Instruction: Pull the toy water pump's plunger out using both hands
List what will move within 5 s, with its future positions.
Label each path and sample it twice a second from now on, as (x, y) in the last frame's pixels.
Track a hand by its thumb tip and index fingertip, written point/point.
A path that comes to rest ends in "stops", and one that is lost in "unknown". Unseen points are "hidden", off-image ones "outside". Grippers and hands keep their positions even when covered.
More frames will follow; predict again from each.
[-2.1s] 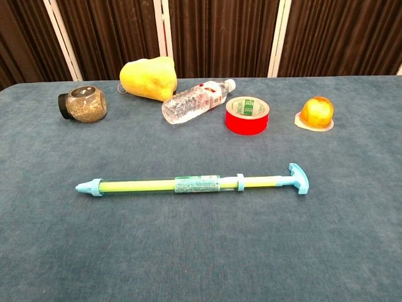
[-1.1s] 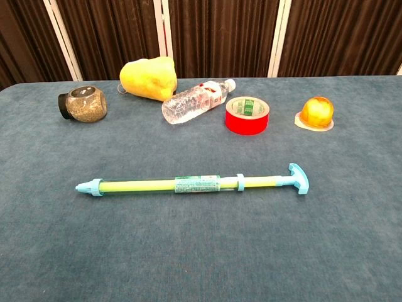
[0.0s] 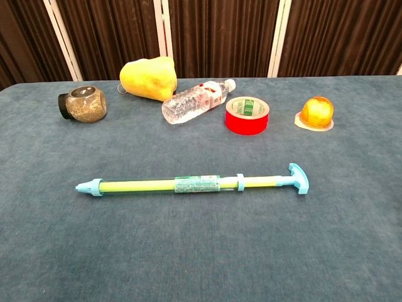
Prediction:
blue and green toy water pump: (193, 184) (193, 184) (193, 184) (193, 184) (196, 183) (202, 180) (205, 176) (203, 170) (207, 169) stops
left robot hand: outside outside outside outside outside outside outside (15, 139)/(23, 104) (79, 166)/(85, 137) (105, 178)/(108, 152) (116, 181)/(117, 159)
right robot hand: outside (340, 176)/(343, 156) (285, 186)/(290, 174) (268, 189)/(270, 172) (277, 188)/(281, 178) (282, 191)/(286, 181) (283, 184)/(287, 173) (282, 173)/(285, 162) (285, 170)/(289, 159) stops

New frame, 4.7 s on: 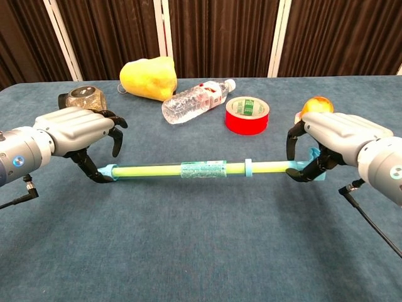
blue and green toy water pump: (208, 169) (207, 170) (209, 164) (213, 152) (213, 144) (210, 134) (210, 129) (212, 129) (233, 150) (239, 162) (239, 164)
left robot hand: (112, 180)/(115, 155) (118, 182)/(118, 162) (121, 174)/(119, 158) (113, 160)/(109, 145) (90, 157)/(87, 142) (63, 154)/(62, 139) (54, 151)/(52, 136) (51, 151)/(49, 137) (44, 165)/(73, 109) (13, 166)/(45, 91) outside
right robot hand: (287, 171)/(291, 160) (287, 172)/(290, 161) (291, 169)/(295, 157) (307, 159)/(311, 148) (332, 146)/(335, 136) (357, 130)/(361, 119) (372, 123)/(377, 112) (383, 124)/(388, 112) (391, 136)/(386, 101) (400, 147)/(395, 112) outside

